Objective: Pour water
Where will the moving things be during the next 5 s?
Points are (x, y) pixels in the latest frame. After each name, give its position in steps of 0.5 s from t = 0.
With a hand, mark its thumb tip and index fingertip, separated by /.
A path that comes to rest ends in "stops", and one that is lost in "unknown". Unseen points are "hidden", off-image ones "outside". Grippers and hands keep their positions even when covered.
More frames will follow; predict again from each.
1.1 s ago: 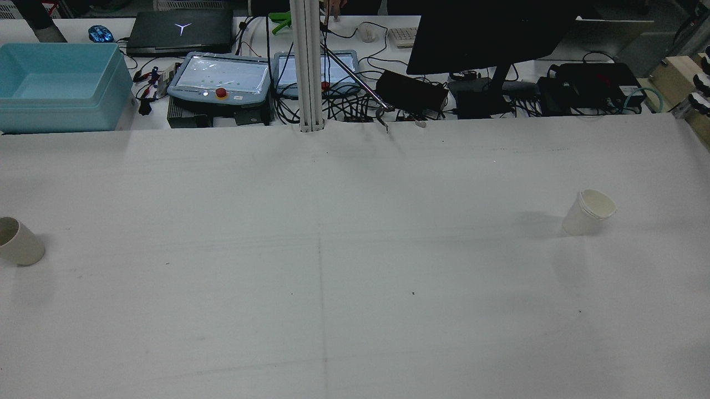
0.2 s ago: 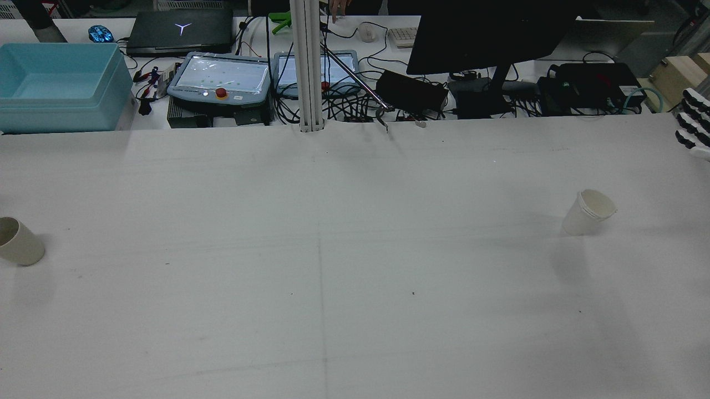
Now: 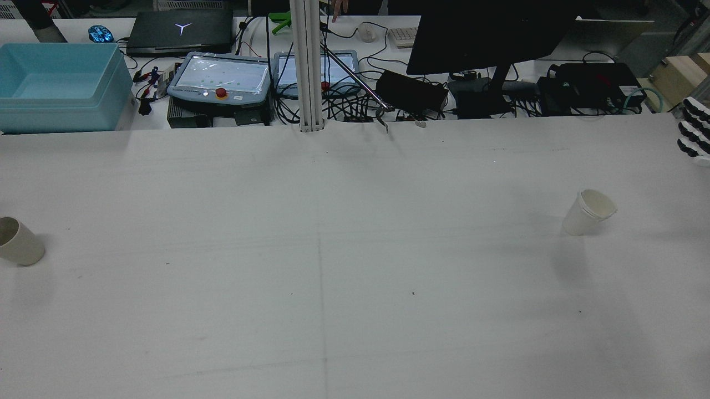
beige paper cup: (17, 242) (17, 242) (17, 242) (17, 241) (18, 239) (16, 240) (26, 224) (54, 204) (67, 198) (65, 197) (61, 196)
white paper cup: (589, 213) (589, 213) (589, 213) (589, 213) (589, 213) (589, 213) (589, 213) (589, 213) (589, 213) (588, 213) (573, 215)
left robot hand: outside outside outside (9, 280)/(33, 196) (31, 278)/(47, 198) (36, 271)/(48, 195) (55, 248)/(63, 184) (87, 224)/(97, 166) (99, 217)/(109, 158) stops
right robot hand: (696, 158)/(678, 141) (699, 166)/(683, 147) (701, 168)/(685, 149) (704, 172)/(688, 153) (709, 180)/(693, 157) (709, 185)/(697, 160) (709, 199)/(704, 170) (705, 217)/(696, 192) (656, 230)/(644, 174) (615, 230)/(604, 176) (564, 233)/(556, 179)

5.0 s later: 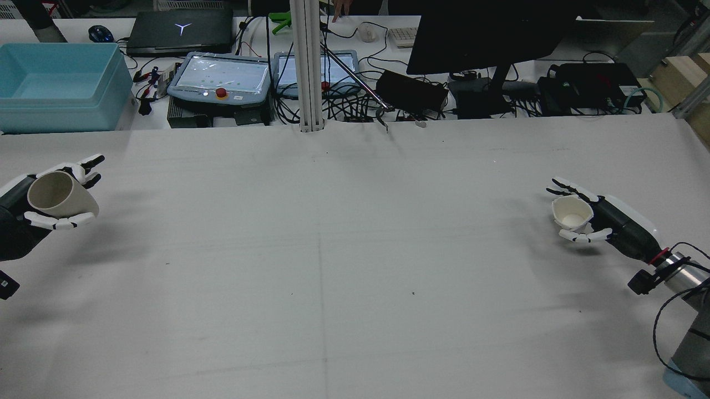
beige paper cup: (61, 196) (59, 199) (92, 200) (189, 225) (284, 246) (341, 227) (351, 205) (314, 207) (214, 206) (120, 188) (78, 197)
white paper cup: (572, 215) (551, 209) (532, 180) (493, 107) (437, 63) (374, 129) (378, 153) (459, 108) (604, 83) (664, 136) (662, 177)
left robot hand: (94, 215)/(104, 156) (92, 217)/(101, 158) (123, 221)/(133, 163) (212, 250)/(224, 193) (304, 273)/(315, 218) (362, 254)/(371, 200) (374, 230)/(378, 177) (336, 232)/(345, 179) (238, 228)/(249, 179) (148, 208)/(161, 160) (106, 217)/(121, 169)
right robot hand: (560, 233)/(552, 180) (548, 229)/(527, 182) (526, 206)/(500, 151) (483, 140)/(455, 79) (428, 103)/(388, 44) (377, 162)/(328, 112) (380, 186)/(339, 131) (449, 147)/(413, 72) (584, 118)/(560, 31) (650, 153)/(624, 93) (661, 179)/(645, 136)

